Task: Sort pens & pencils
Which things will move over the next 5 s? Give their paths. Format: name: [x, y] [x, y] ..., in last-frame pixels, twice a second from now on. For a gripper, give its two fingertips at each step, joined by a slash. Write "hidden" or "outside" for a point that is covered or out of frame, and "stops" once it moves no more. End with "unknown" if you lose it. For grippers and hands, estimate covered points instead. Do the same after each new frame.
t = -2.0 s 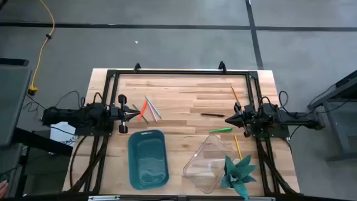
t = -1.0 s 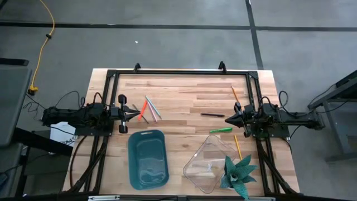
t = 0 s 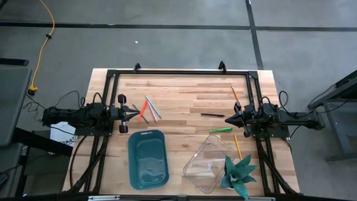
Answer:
robot's left gripper: [140, 112]/[141, 113] [140, 112]/[140, 113] [134, 105]/[134, 106] [120, 94]/[120, 95] [114, 89]/[114, 89] [115, 82]/[116, 82] [125, 80]/[125, 80] [128, 87]/[128, 87] [129, 89]/[129, 89] [133, 92]/[133, 92] [136, 95]/[136, 95]
robot's right gripper: [225, 121]/[225, 121] [225, 121]/[225, 121] [226, 120]/[226, 120] [231, 100]/[231, 100] [247, 86]/[247, 86] [262, 76]/[262, 76] [228, 78]/[228, 78] [227, 83]/[227, 83] [235, 97]/[235, 97] [235, 99]/[237, 99] [238, 99]/[241, 98]

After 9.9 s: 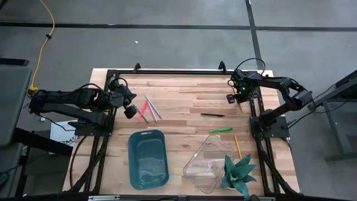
orange pencil: [237, 99] [232, 98] [218, 95] [191, 91] [177, 94] [173, 99] [173, 100] [173, 101] stops
robot's left gripper: [136, 95]/[136, 95] [140, 93]/[140, 93] [141, 93]/[141, 93] [145, 93]/[145, 93] [155, 93]/[155, 93] [165, 96]/[165, 99] [170, 96]/[170, 101] [172, 97]/[172, 102] [172, 98]/[172, 103] [172, 100]/[172, 103] [172, 101]/[172, 102]
robot's right gripper: [239, 103]/[239, 103] [234, 102]/[234, 102] [220, 100]/[220, 100] [191, 96]/[191, 96] [179, 100]/[179, 100] [176, 107]/[176, 107] [175, 108]/[175, 108] [176, 109]/[176, 109] stops

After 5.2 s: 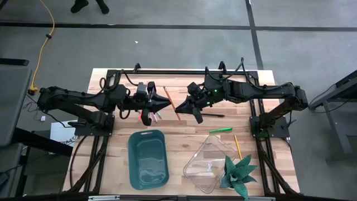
orange pencil: [172, 103] [170, 105] [170, 104] [169, 103] [169, 103] [169, 102] [164, 111] [155, 126] [147, 141] [146, 149] [147, 154]
robot's left gripper: [172, 101]/[172, 103] [172, 100]/[172, 103] [172, 101]/[172, 104] [172, 102]/[172, 104] [172, 102]/[172, 103] [172, 102]/[172, 103] [170, 103]/[170, 103] [155, 123]/[155, 124] [145, 143]/[145, 144] [147, 153]/[147, 154] [149, 156]/[149, 156]
robot's right gripper: [175, 111]/[175, 111] [174, 113]/[174, 113] [173, 112]/[173, 112] [172, 109]/[172, 109] [172, 108]/[172, 108] [172, 109]/[172, 108] [174, 106]/[174, 101] [186, 95]/[186, 90] [187, 98]/[188, 94] [194, 107]/[195, 102] [196, 108]/[196, 103]

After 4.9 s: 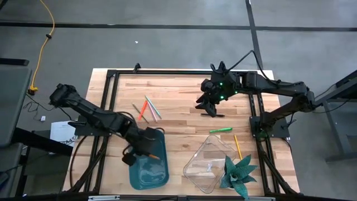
orange pencil: [147, 154] [147, 155] [148, 156] [149, 158] [151, 160] stops
robot's left gripper: [148, 155]/[148, 155] [148, 155]/[147, 155] [148, 155]/[147, 155] [151, 148]/[148, 152] [144, 104]/[144, 109] [141, 98]/[142, 102] [148, 102]/[145, 105] [154, 104]/[152, 106] [156, 108]/[154, 109] [157, 111]/[155, 112] [161, 109]/[160, 110]
robot's right gripper: [195, 108]/[196, 103] [197, 109]/[197, 104] [197, 108]/[197, 103] [197, 108]/[197, 103] [195, 107]/[196, 102] [193, 102]/[195, 97] [193, 100]/[195, 96] [193, 98]/[196, 94] stops

